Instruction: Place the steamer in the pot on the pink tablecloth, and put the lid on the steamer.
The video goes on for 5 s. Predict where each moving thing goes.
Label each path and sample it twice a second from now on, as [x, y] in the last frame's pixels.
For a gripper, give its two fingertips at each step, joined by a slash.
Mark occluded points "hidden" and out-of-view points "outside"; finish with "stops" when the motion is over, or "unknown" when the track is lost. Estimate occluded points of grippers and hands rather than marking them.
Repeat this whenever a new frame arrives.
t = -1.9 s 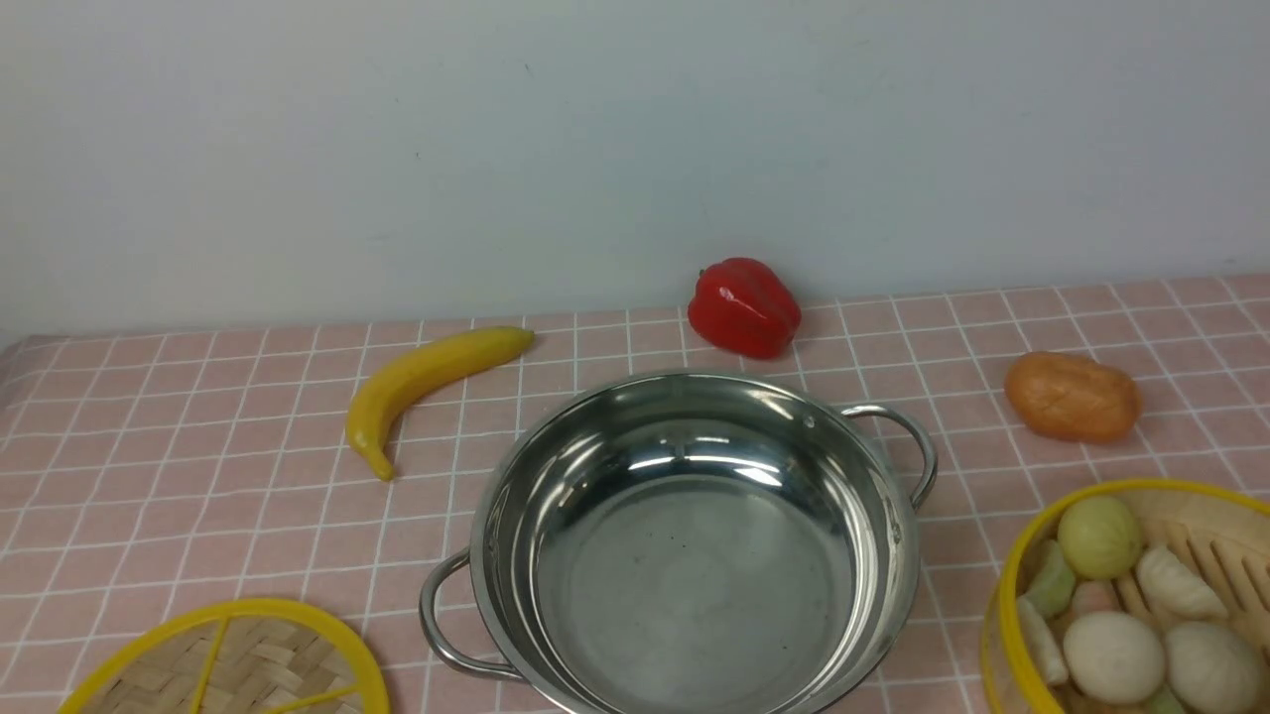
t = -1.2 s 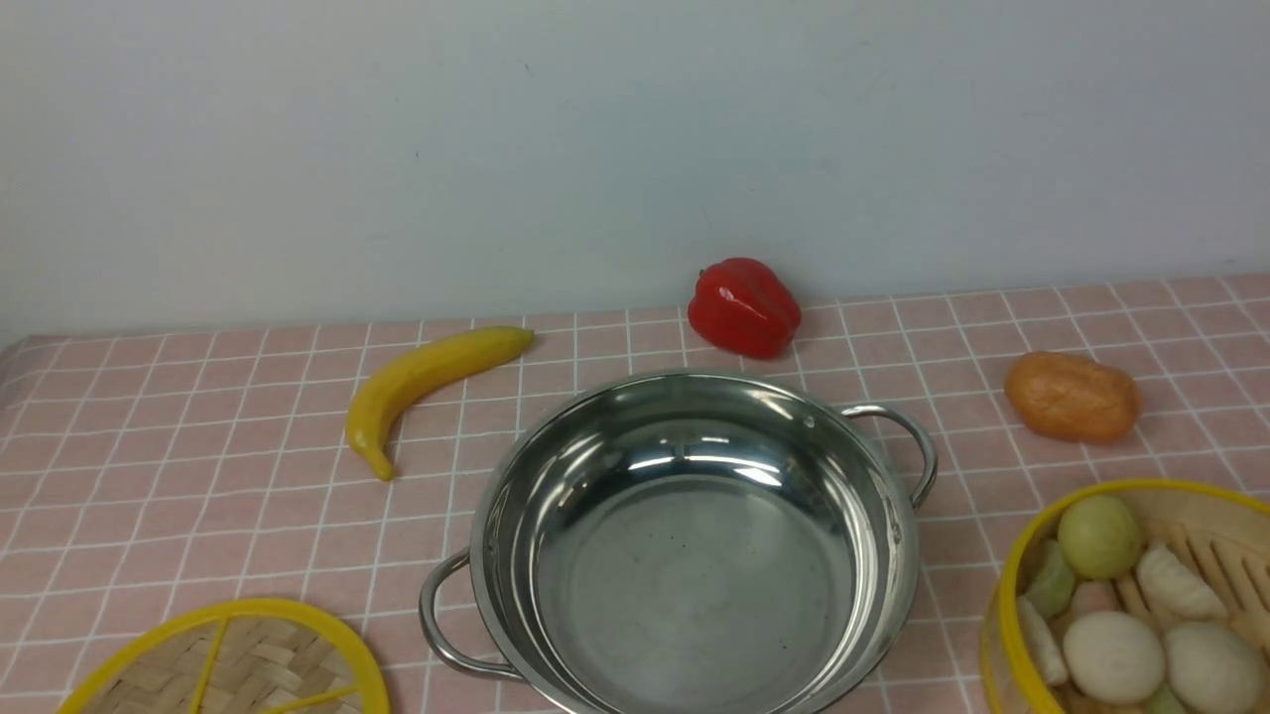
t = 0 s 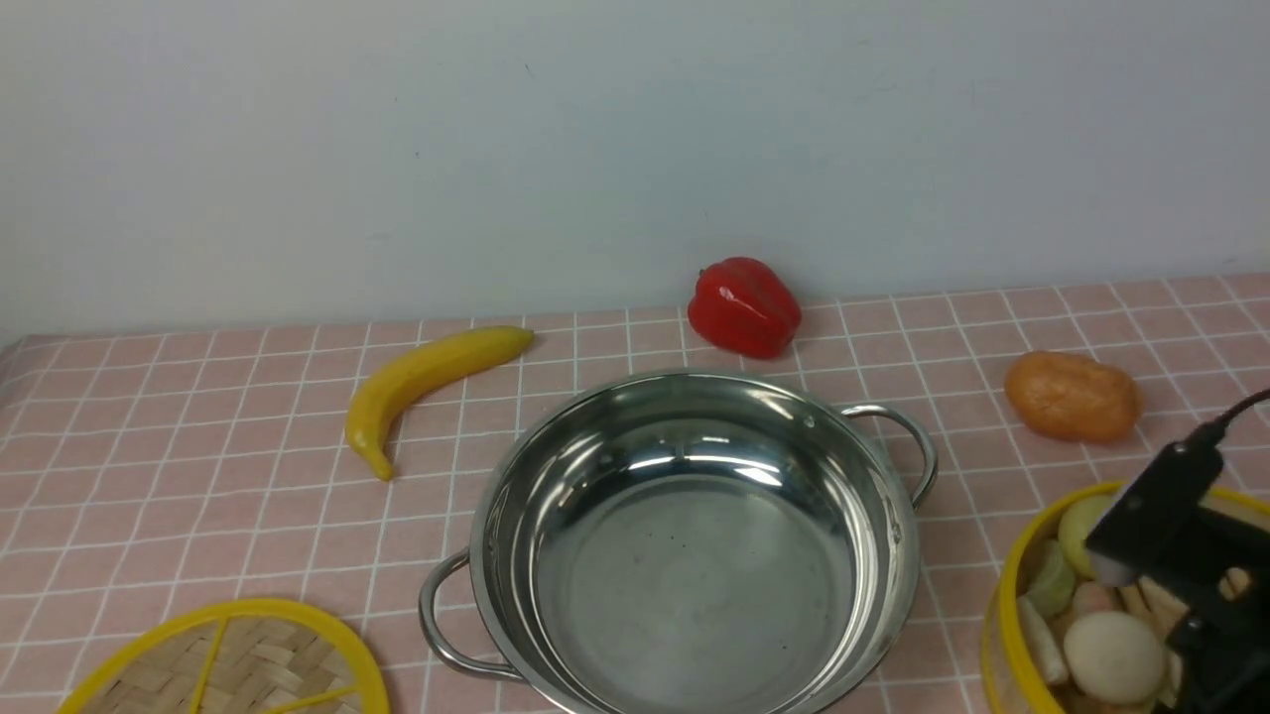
bamboo steamer with buns and dumplings: [1159, 627] [1173, 631] [1181, 633] [1103, 601] [1111, 589] [911, 478] [701, 508] [657, 541] [649, 555] [659, 553] [661, 549]
steel pot with two handles: [693, 549] [693, 549] [688, 549] [666, 547] [651, 543] stops
robot's right gripper: outside outside outside [1004, 636]/[1019, 611] [1054, 645]/[1070, 616] [832, 559]/[843, 527] [636, 587]/[642, 556] [584, 641]/[588, 612] [579, 654]/[584, 626] [621, 659]/[630, 616] [588, 618]/[602, 573]

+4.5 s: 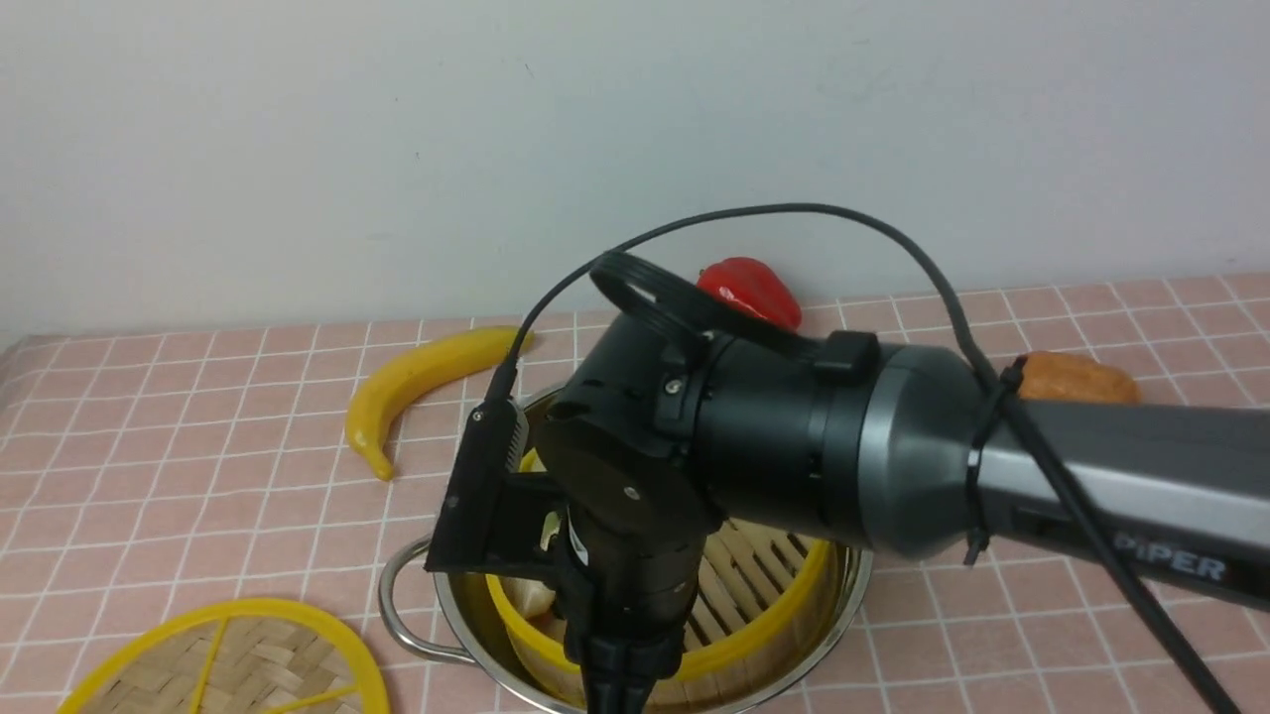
robot's left gripper: outside outside outside outside outside outside outside outside/[44, 712] outside/[16, 610] outside outside
robot's right gripper: [621, 659]/[630, 616] [588, 618]/[602, 573] [694, 247]/[694, 246] [881, 247]/[884, 245] outside outside outside outside stops

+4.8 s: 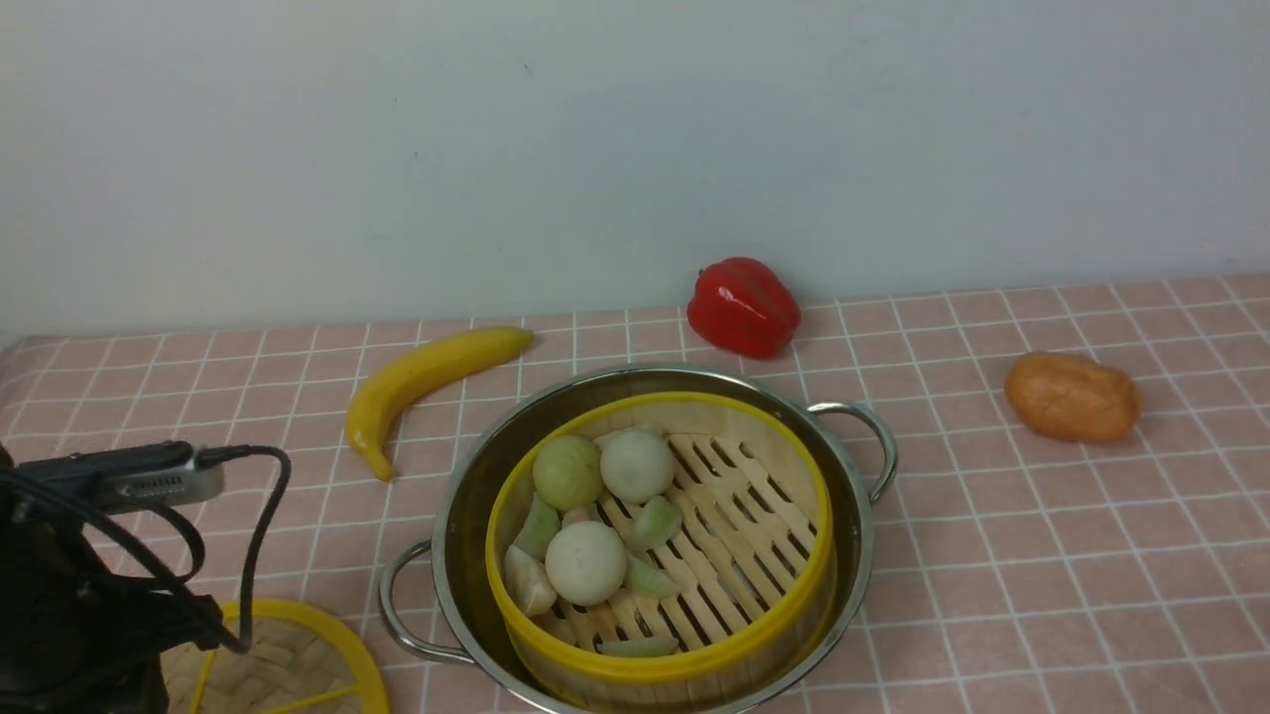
woven lid with yellow rim: [218, 706] [218, 706] [351, 575] [484, 445] [624, 488] [651, 501] [652, 505] [653, 512] [653, 524] stops
robot's left gripper: outside/[153, 711] outside [119, 653]/[145, 652] [358, 360]/[375, 374] [600, 429]/[610, 448] [630, 433]/[639, 451] [634, 446]/[643, 464] [643, 446]/[652, 464] [645, 450]/[655, 471] [641, 409]/[673, 469] [616, 426]/[640, 466]

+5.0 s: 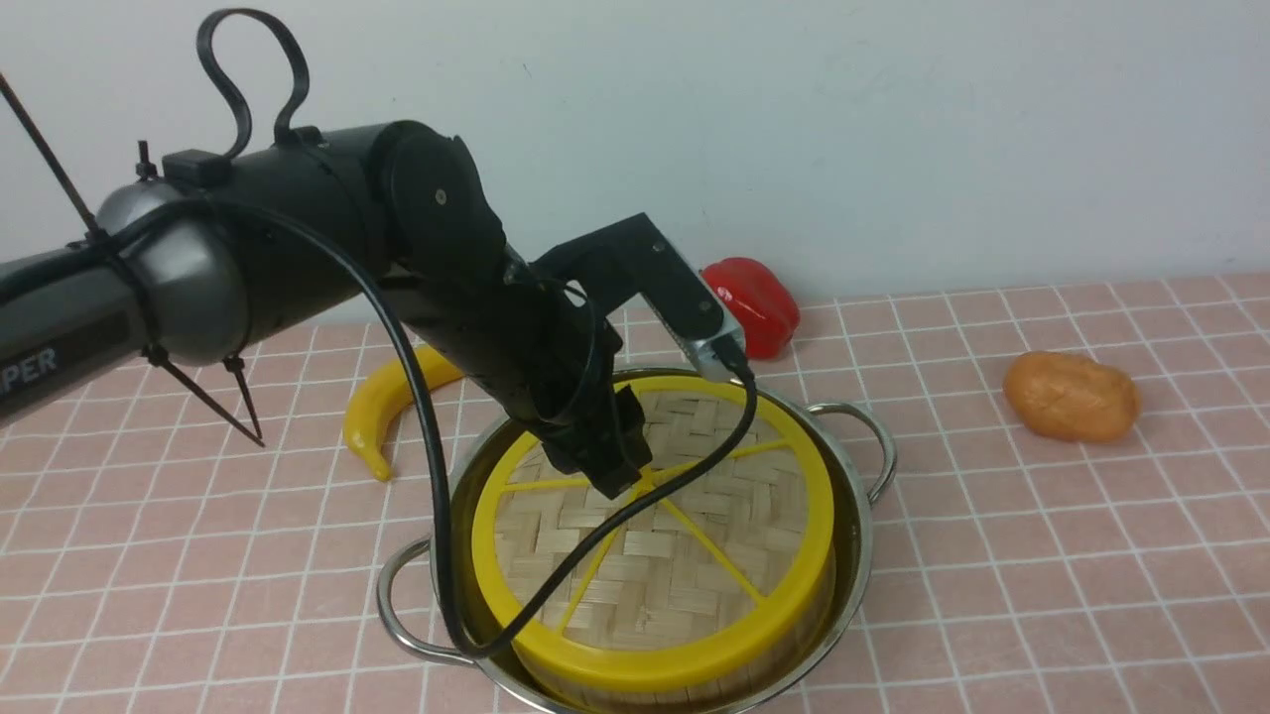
robot's left gripper: [616, 426]/[640, 466] [630, 449]/[646, 475] [636, 436]/[652, 461] [628, 397]/[647, 425] [615, 449]/[643, 482] [635, 467]/[655, 489] [645, 465]/[658, 479] [643, 450]/[656, 464] [641, 455]/[654, 469] [644, 460]/[657, 474] [631, 408]/[677, 455]

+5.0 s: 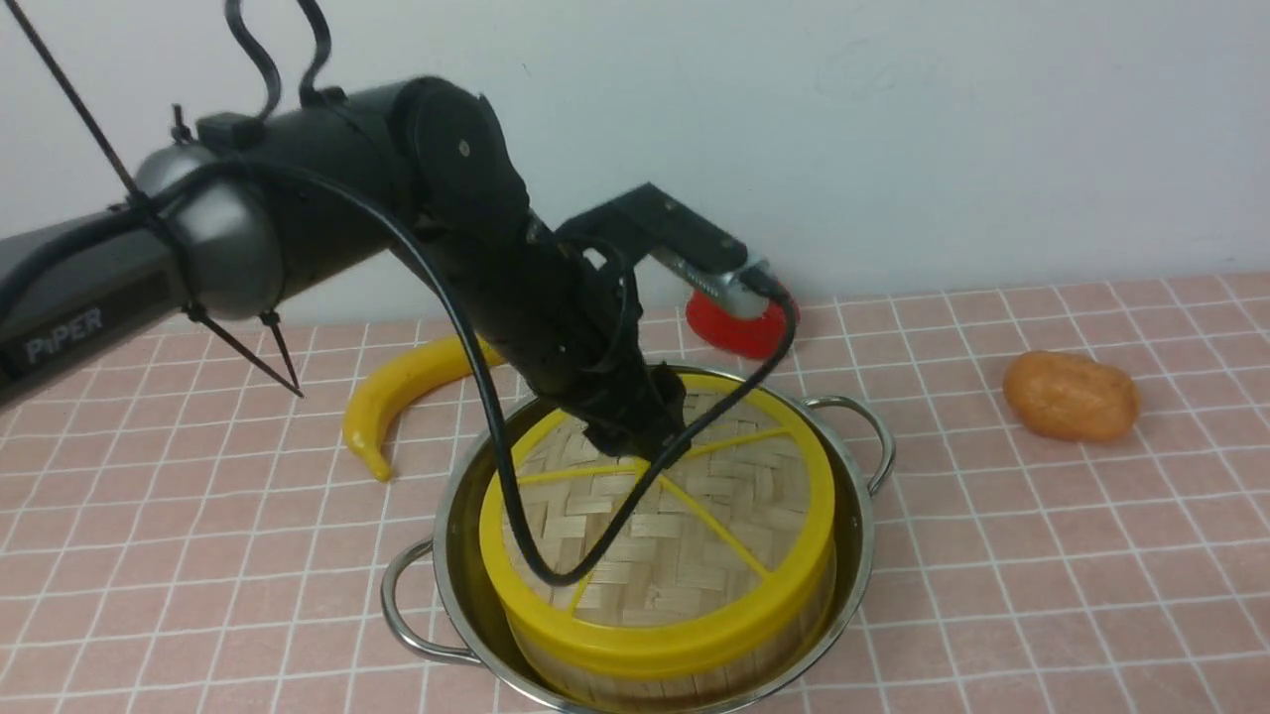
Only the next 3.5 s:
robot's left gripper: [631, 408]/[677, 455] [493, 32]/[493, 32] [339, 113]/[339, 114] [94, 651]/[99, 652] outside outside outside outside

